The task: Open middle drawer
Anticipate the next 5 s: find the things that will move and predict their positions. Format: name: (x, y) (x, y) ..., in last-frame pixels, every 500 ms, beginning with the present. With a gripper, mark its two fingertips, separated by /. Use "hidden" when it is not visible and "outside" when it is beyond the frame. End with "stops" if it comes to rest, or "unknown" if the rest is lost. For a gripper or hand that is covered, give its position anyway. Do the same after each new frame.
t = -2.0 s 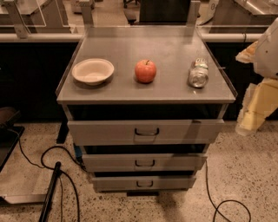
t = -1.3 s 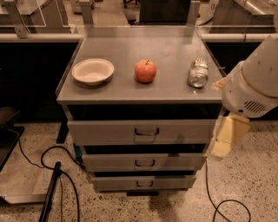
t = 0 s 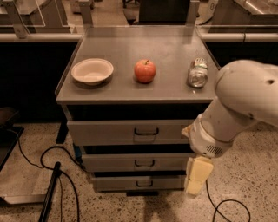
robot gripper: (182, 132)/(190, 195) (179, 139)/(186, 200) (175, 146)/(183, 205) (172, 150)/(176, 207) (171, 150)/(173, 203) (167, 161)/(167, 209) (164, 165)/(164, 212) (160, 166)/(160, 212) (153, 164)/(152, 210) (149, 165)/(148, 208) (147, 161)/(146, 202)

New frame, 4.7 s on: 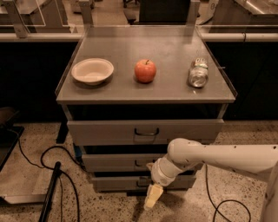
gray drawer with black handle: (144, 161) (144, 161) (144, 161) (144, 161) (144, 161) (145, 165) (145, 168) stops
robot gripper: (147, 165)/(147, 208) (147, 161)/(146, 202) (146, 162)/(145, 201) (143, 162)/(143, 201) (141, 163)/(141, 202) (142, 166)/(142, 206) (145, 170)/(144, 212) (144, 170)/(143, 212) (143, 171)/(142, 211) (143, 171)/(142, 212) (144, 174)/(143, 215)

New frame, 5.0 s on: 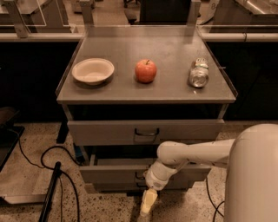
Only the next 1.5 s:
gray drawer with black handle: (145, 170) (145, 171) (145, 174) (145, 182)
robot gripper: (144, 174)/(143, 215) (144, 176)/(143, 216) (142, 183)/(144, 220) (145, 200)/(147, 220)

